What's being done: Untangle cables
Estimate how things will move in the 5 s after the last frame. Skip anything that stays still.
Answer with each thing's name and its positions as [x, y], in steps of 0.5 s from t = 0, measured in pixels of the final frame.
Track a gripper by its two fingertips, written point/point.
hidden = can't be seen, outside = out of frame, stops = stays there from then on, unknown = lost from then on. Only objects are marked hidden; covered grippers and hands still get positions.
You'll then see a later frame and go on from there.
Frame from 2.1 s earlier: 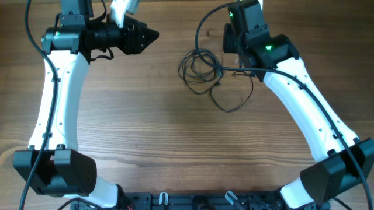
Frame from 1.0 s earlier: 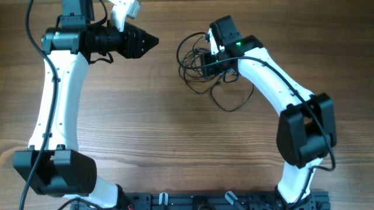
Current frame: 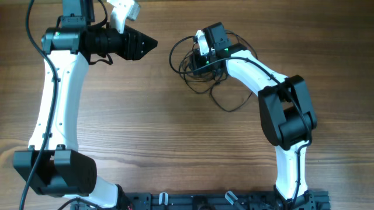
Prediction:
black cable with dark plugs: [206, 62] [207, 61] [206, 60] [220, 48] [232, 46] [227, 51] [225, 58] [226, 65] [227, 72] [228, 78] [230, 83]
thin black cable: [219, 84] [219, 84] [219, 83] [225, 69] [227, 74] [224, 80] [223, 89] [222, 99] [221, 110] [221, 113] [222, 114]
black cable with silver plugs: [202, 68] [203, 67] [204, 66] [220, 57] [226, 61] [221, 66] [218, 73] [217, 81] [215, 89] [214, 89] [212, 88]
robot's left gripper: [144, 37]/[156, 43] [144, 39]/[156, 45] [144, 40]/[155, 45] [144, 40]/[156, 46] [161, 46]/[171, 54] [193, 56]/[200, 67] [197, 54]/[202, 65] [198, 50]/[203, 62] [201, 56]/[205, 66] [186, 53]/[191, 61] [178, 50]/[184, 58]
robot's right gripper: [191, 66]/[204, 62] [197, 65]/[197, 65] [204, 58]/[204, 58] [222, 28]/[222, 28] [236, 9]/[237, 9] [224, 14]/[224, 14] [222, 14]/[222, 14] [221, 8]/[221, 8] [214, 5]/[214, 5] [215, 13]/[218, 13] [206, 39]/[223, 39]

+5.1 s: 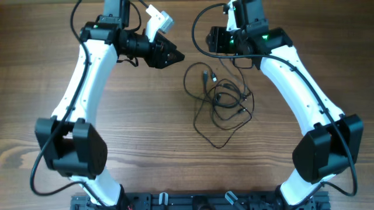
black cable with dark plugs: [231, 85] [231, 85] [231, 85] [229, 85] [224, 87] [222, 75] [220, 62] [221, 60] [223, 63] [220, 65] [218, 66]
thin black cable: [222, 114] [222, 114] [222, 114] [222, 114] [222, 114] [222, 112] [222, 110] [220, 106] [219, 102] stops
black cable with silver plugs: [212, 88] [212, 88] [212, 88] [212, 88] [210, 88] [210, 83] [209, 79] [210, 75] stops
robot's left gripper: [176, 48]/[183, 56] [171, 48]/[180, 56] [166, 45]/[176, 54] [163, 44]/[173, 53] [157, 41]/[168, 51] [155, 40]/[165, 50] [150, 39]/[161, 48] stops
robot's right gripper: [209, 40]/[227, 41] [227, 53]/[246, 55] [240, 73]/[259, 80] [239, 101]/[258, 106] [238, 107]/[247, 109] [226, 86]/[226, 86] [225, 42]/[225, 42] [213, 12]/[213, 12] [201, 43]/[223, 51] [228, 59]/[253, 67] [235, 68]/[258, 79]

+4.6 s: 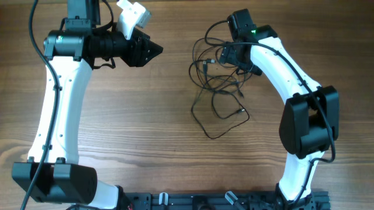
black cable with dark plugs: [219, 65] [218, 66] [217, 66] [215, 65] [207, 60] [190, 46] [189, 37] [183, 37] [179, 27] [183, 26] [205, 31]
thin black cable: [219, 103] [219, 103] [219, 103] [219, 103] [217, 102] [213, 98] [210, 95] stops
black cable with silver plugs: [212, 73] [212, 73] [212, 73] [211, 73] [207, 70] [196, 63] [198, 64] [199, 68] [201, 66] stops
robot's left gripper: [150, 39]/[161, 49] [150, 39]/[161, 49] [150, 39]/[162, 49] [150, 39]/[162, 49] [150, 39]/[161, 49] [150, 40]/[161, 50] [149, 40]/[160, 50] [155, 45]/[164, 55] [158, 46]/[166, 56] [156, 45]/[164, 55] [139, 42]/[148, 51]
robot's right gripper: [229, 59]/[254, 68] [235, 70]/[258, 82] [235, 72]/[257, 85] [233, 71]/[253, 82] [226, 68]/[226, 68] [205, 43]/[205, 43] [200, 29]/[200, 29] [194, 23]/[194, 23] [192, 15]/[192, 15] [190, 7]/[190, 7] [210, 2]/[210, 2]

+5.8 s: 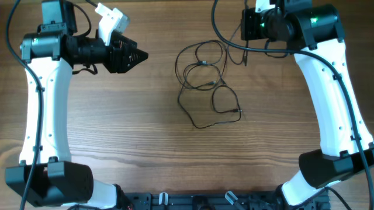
black cable with dark plugs: [240, 40] [266, 31] [292, 22] [331, 21] [339, 21] [347, 23] [367, 34] [367, 35] [366, 45] [365, 49] [364, 48]
robot's left gripper: [137, 45]/[147, 55] [136, 45]/[146, 56] [135, 45]/[146, 56] [128, 43]/[142, 54] [108, 43]/[129, 48] [120, 42]/[141, 49] [126, 44]/[147, 51] [130, 48]/[150, 54] stops
robot's right gripper: [246, 23]/[246, 23] [256, 21]/[257, 21] outside outside outside outside outside outside outside outside outside

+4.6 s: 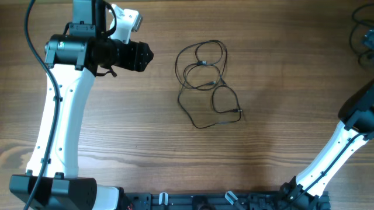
robot's left gripper: [132, 50]/[152, 56] [130, 49]/[152, 55] [129, 47]/[153, 54] [129, 44]/[153, 51] [129, 44]/[153, 52] [134, 46]/[156, 56] [135, 46]/[158, 57] [137, 46]/[159, 59] [149, 48]/[167, 60] [164, 58]/[178, 66] [168, 56]/[183, 64]
robot's right gripper: [373, 39]/outside outside outside [360, 5]/outside [319, 21]/[356, 34] [267, 28]/[303, 28] [252, 39]/[286, 36] [243, 43]/[273, 41] [243, 43]/[274, 42] [243, 36]/[274, 36] [243, 27]/[273, 27]

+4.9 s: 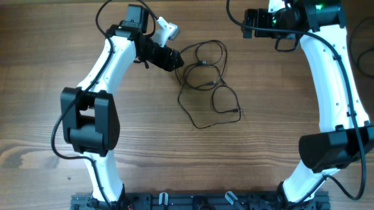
thin black cable: [209, 93] [209, 93] [209, 93] [209, 93] [209, 93] [207, 91] [201, 81] [197, 71] stops
black cable with silver plugs: [201, 66] [201, 66] [201, 66] [201, 66] [202, 66] [200, 65] [192, 64] [186, 65] stops
robot's left gripper: [169, 56]/[183, 63] [176, 54]/[192, 63] [180, 64]/[196, 72] [184, 69]/[199, 77] [190, 75]/[197, 78] [187, 77]/[187, 77] [162, 43]/[163, 43] [155, 29]/[156, 29] [142, 25]/[156, 31] [147, 43]/[161, 47] [149, 47]/[167, 51]
robot's right gripper: [243, 27]/[273, 28] [243, 26]/[273, 27] [244, 26]/[275, 27] [244, 26]/[275, 27] [244, 26]/[275, 26] [248, 25]/[280, 26] [249, 24]/[282, 26] [227, 39]/[255, 40] [210, 49]/[238, 49] [214, 42]/[235, 42] [214, 40]/[242, 40]

